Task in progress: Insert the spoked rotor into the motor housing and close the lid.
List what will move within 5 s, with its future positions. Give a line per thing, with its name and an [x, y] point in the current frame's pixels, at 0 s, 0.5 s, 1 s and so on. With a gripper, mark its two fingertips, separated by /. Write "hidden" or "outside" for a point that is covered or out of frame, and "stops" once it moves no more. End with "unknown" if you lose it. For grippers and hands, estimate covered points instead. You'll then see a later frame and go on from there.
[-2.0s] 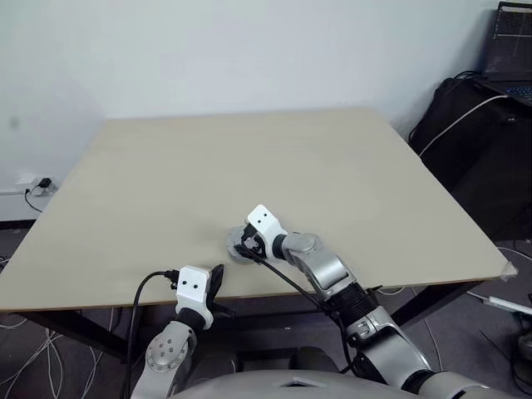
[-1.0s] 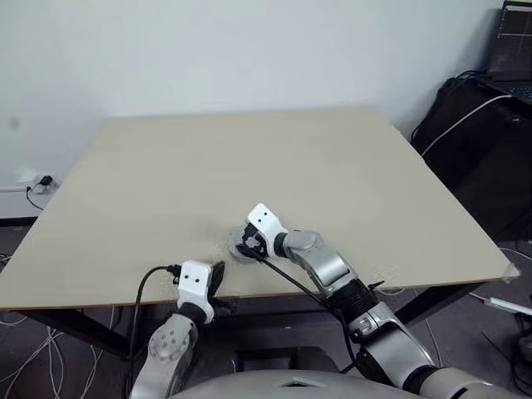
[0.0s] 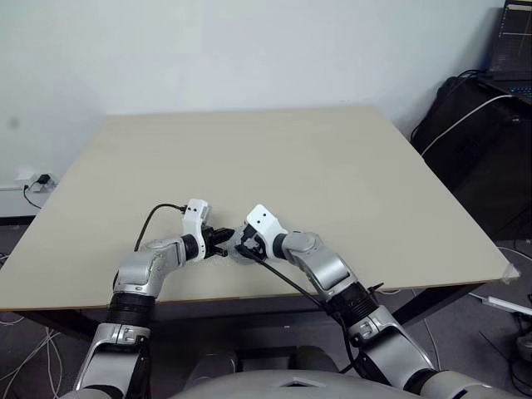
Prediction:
round gray motor housing with lid: [246, 245] [246, 245] [248, 245] [251, 245] [252, 244] [249, 245] [244, 244] [244, 245] [244, 245] [248, 244] [250, 225]
left gripper: [234, 231]/[230, 232] [235, 236]/[231, 236] [237, 236]/[233, 236] [238, 236]/[234, 237] [239, 236]/[235, 237] [238, 234]/[234, 236] [233, 234]/[229, 236] [231, 234]/[229, 237] [230, 234]/[228, 238] [220, 214]/[216, 220] [211, 241]/[209, 249]
right gripper: [240, 243]/[252, 236] [240, 243]/[252, 236] [247, 238]/[257, 236] [253, 234]/[261, 236] [252, 230]/[259, 237] [247, 239]/[254, 244] [248, 229]/[258, 247] [247, 239]/[256, 250] [249, 243]/[256, 251] [255, 242]/[262, 249] [259, 224]/[265, 234]

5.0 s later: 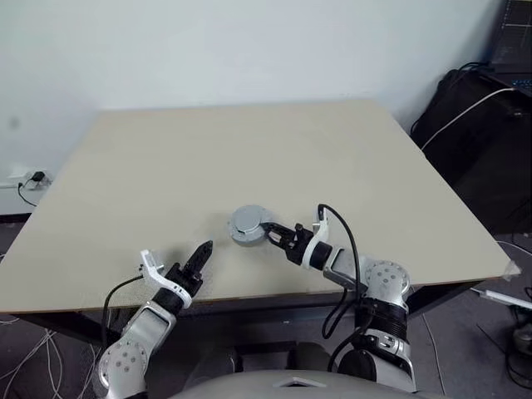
round gray motor housing with lid: [250, 225] [236, 224] [230, 236] [231, 241] [233, 244] [210, 233] [185, 208] [184, 207] [185, 211] stops
left gripper: [211, 241]/[209, 249] [222, 235]/[220, 249] [224, 233]/[223, 250] [224, 234]/[222, 250] [224, 236]/[222, 249] [202, 226]/[202, 239] [178, 200]/[180, 210] [182, 206]/[179, 216] [189, 219]/[179, 228] [196, 239]/[165, 251] [196, 239]/[162, 246]
right gripper: [259, 224]/[265, 234] [247, 223]/[254, 233] [240, 234]/[249, 244] [241, 240]/[250, 250] [241, 244]/[252, 255] [277, 242]/[254, 253] [293, 232]/[267, 248] [292, 235]/[267, 250] [293, 239]/[267, 254] [306, 240]/[278, 251] [325, 241]/[295, 247]

